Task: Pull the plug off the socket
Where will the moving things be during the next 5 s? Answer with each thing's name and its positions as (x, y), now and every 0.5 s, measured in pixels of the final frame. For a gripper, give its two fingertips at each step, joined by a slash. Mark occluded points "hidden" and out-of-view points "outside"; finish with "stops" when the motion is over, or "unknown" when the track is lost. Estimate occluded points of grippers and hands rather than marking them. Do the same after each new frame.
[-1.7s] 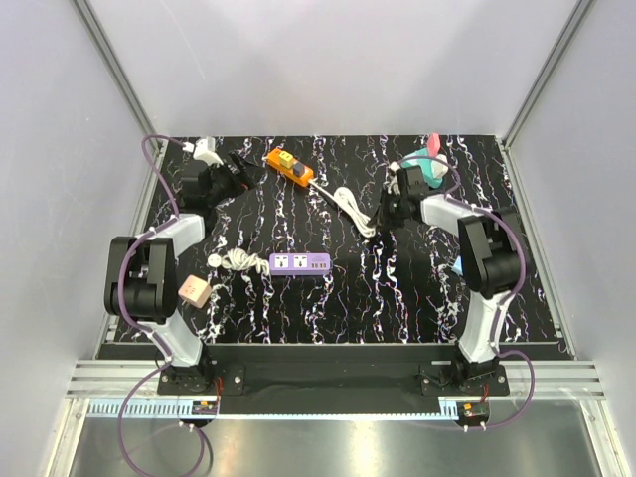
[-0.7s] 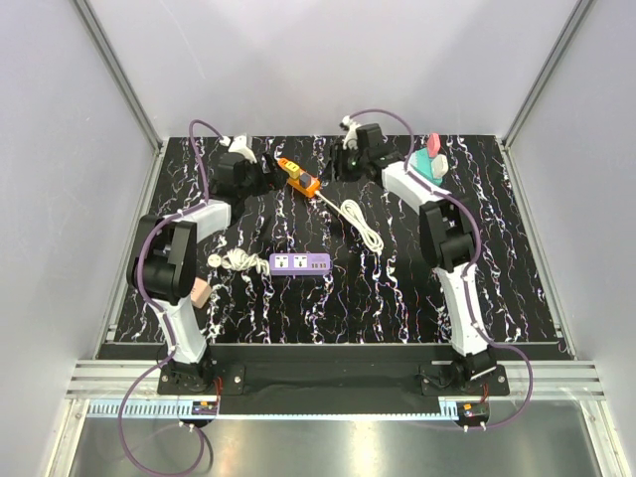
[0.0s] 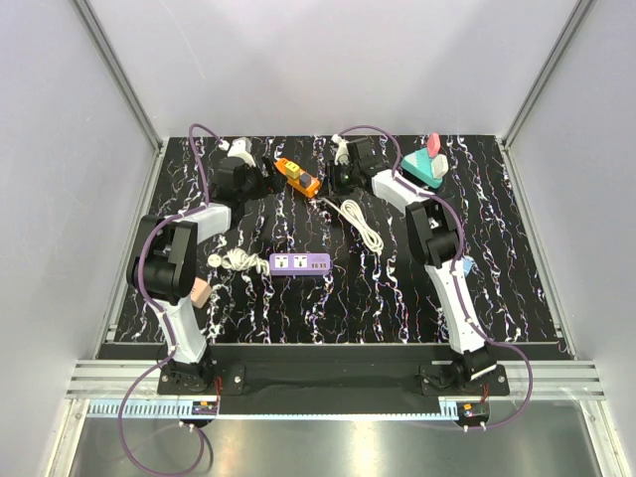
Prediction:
orange power strip: (297, 177) (297, 184) (299, 192) stops
yellow plug: (293, 170) (291, 177) (292, 186) (293, 190) (294, 190) (294, 190) (294, 190) hidden hidden (294, 190) (294, 189)
dark grey plug: (305, 180) (303, 187) (304, 194) stops
robot's left gripper: (262, 184)/(286, 177) (260, 186)/(284, 179) (271, 188)/(296, 181) (273, 185)/(297, 177) (271, 191)/(296, 181) (279, 190)/(301, 178) (288, 190)/(309, 178) (287, 192)/(307, 180) (285, 195)/(302, 185) (285, 191)/(299, 183) (289, 188)/(297, 183)
robot's right gripper: (318, 195)/(324, 195) (318, 203)/(319, 203) (318, 213)/(324, 211) (318, 202)/(335, 200) (320, 184)/(320, 184) (317, 188)/(317, 188) (316, 195)/(316, 195) stops

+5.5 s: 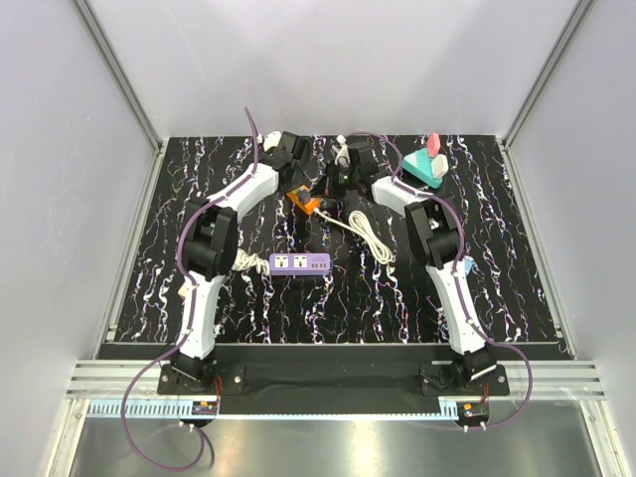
yellow plug: (294, 188) (294, 186) (295, 184) hidden hidden hidden (201, 264) (202, 265) (202, 265) hidden hidden
robot's left gripper: (291, 188)/(299, 183) (291, 187)/(300, 183) (295, 184)/(303, 181) (300, 180)/(308, 178) (228, 215)/(236, 211) (195, 253)/(201, 246) (191, 266)/(205, 251) (202, 239)/(224, 224) (276, 196)/(297, 190) (293, 192)/(313, 188) (293, 197)/(313, 192)

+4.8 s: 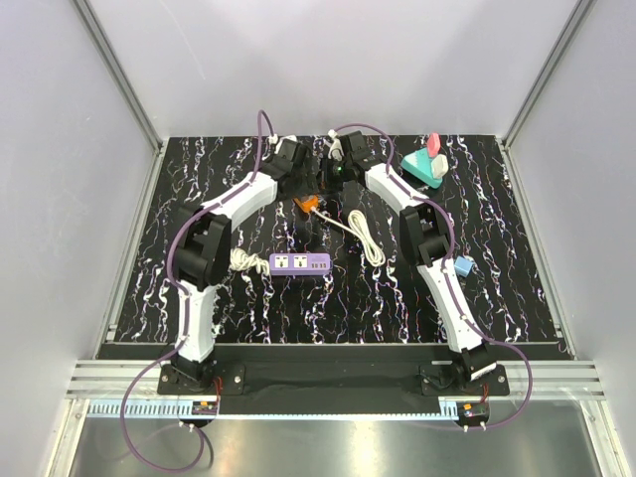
dark grey plug: hidden (302, 194) (302, 194) (301, 194) (300, 194) hidden hidden hidden (205, 249) (205, 250) hidden
robot's left gripper: (292, 195)/(314, 190) (293, 195)/(311, 190) (297, 194)/(306, 192) (298, 194)/(307, 192) (298, 194)/(307, 190) (299, 164)/(308, 161) (232, 214)/(242, 210) (207, 245)/(216, 240) (205, 254)/(213, 250) (187, 251)/(212, 237) (199, 244)/(228, 229)

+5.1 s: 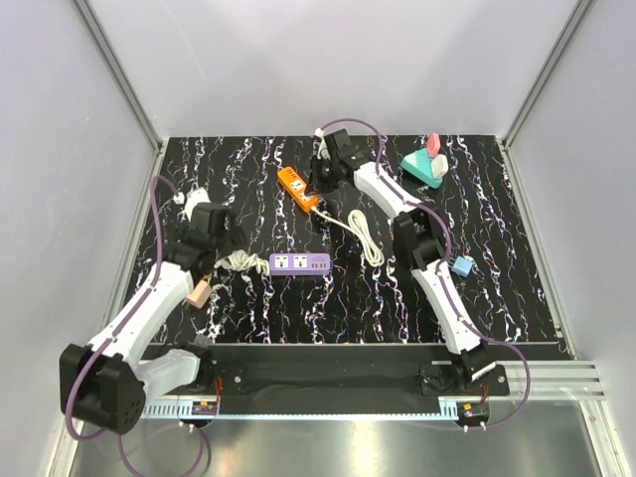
robot's left gripper: (210, 250)/(240, 237) (209, 244)/(239, 232) (240, 234)/(265, 227) (315, 222)/(338, 220) (364, 181)/(383, 174) (392, 180)/(410, 169) (404, 180)/(421, 172) (374, 160)/(392, 156) (366, 154)/(383, 149) (368, 157)/(385, 152) (371, 162)/(387, 157)
robot's right gripper: (306, 192)/(309, 193) (305, 186)/(331, 187) (350, 218)/(382, 221) (423, 223)/(459, 237) (464, 215)/(499, 234) (461, 189)/(490, 208) (450, 178)/(477, 195) (438, 169)/(462, 184) (434, 160)/(453, 170) (434, 163)/(447, 170) (438, 162)/(444, 165)

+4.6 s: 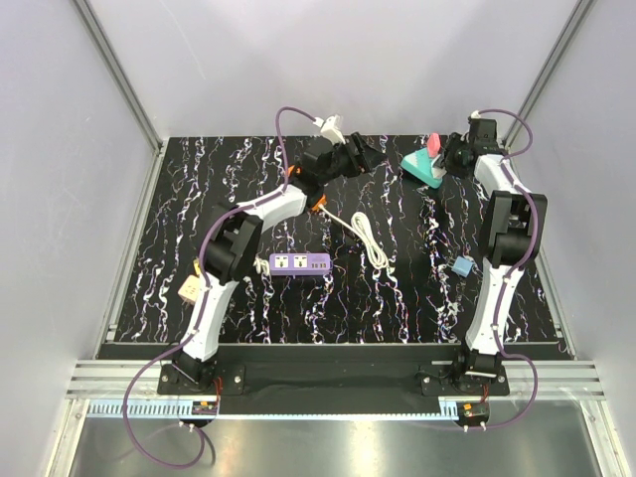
teal triangular socket: (423, 167) (423, 166) (422, 166) (422, 178) (421, 192) (422, 203) stops
white plug: (439, 166) (438, 166) (437, 167) (436, 179) (434, 194) (433, 205) stops
pink plug: (433, 144) (434, 144) (436, 144) (436, 156) (436, 171) (437, 181) stops
robot's left gripper: (369, 158)/(385, 154) (372, 162)/(388, 158) (375, 163)/(391, 159) (377, 164)/(393, 160) (393, 179)/(411, 174) (397, 194)/(415, 187) (397, 206)/(413, 197) (405, 207)/(418, 196) (413, 208)/(425, 197) (414, 208)/(419, 203) (411, 209)/(416, 203)
robot's right gripper: (435, 164)/(446, 170) (438, 162)/(443, 164) (437, 163)/(442, 166) (436, 172)/(441, 175) (434, 191)/(438, 194) (432, 203)/(439, 208) (427, 199)/(445, 211) (432, 193)/(451, 205) (431, 195)/(451, 206) (431, 196)/(450, 208) (425, 202)/(444, 214)

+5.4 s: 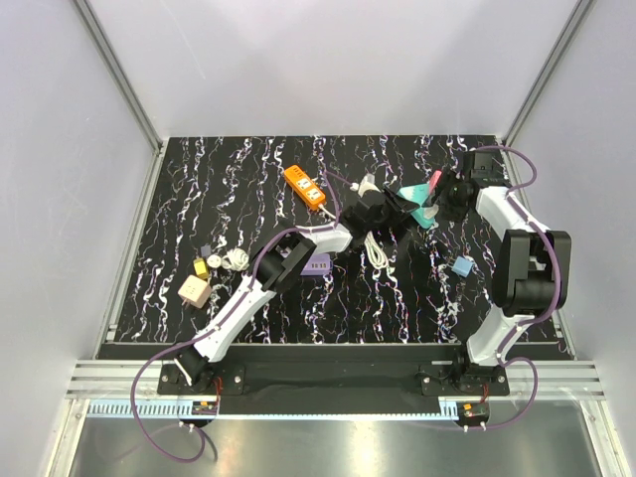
white plug: (431, 207) (431, 207) (431, 207) (435, 209) (436, 207) (436, 205) (435, 205) (446, 182) (473, 226) (491, 254) (489, 259)
robot's right gripper: (424, 205)/(440, 215) (427, 212)/(432, 215) (427, 213)/(432, 216) (430, 216)/(435, 219) (434, 210)/(440, 213) (430, 212)/(435, 215) (431, 208)/(436, 211) (443, 180)/(448, 183) (467, 224)/(472, 229) (488, 251)/(491, 257) (486, 253)/(491, 264)

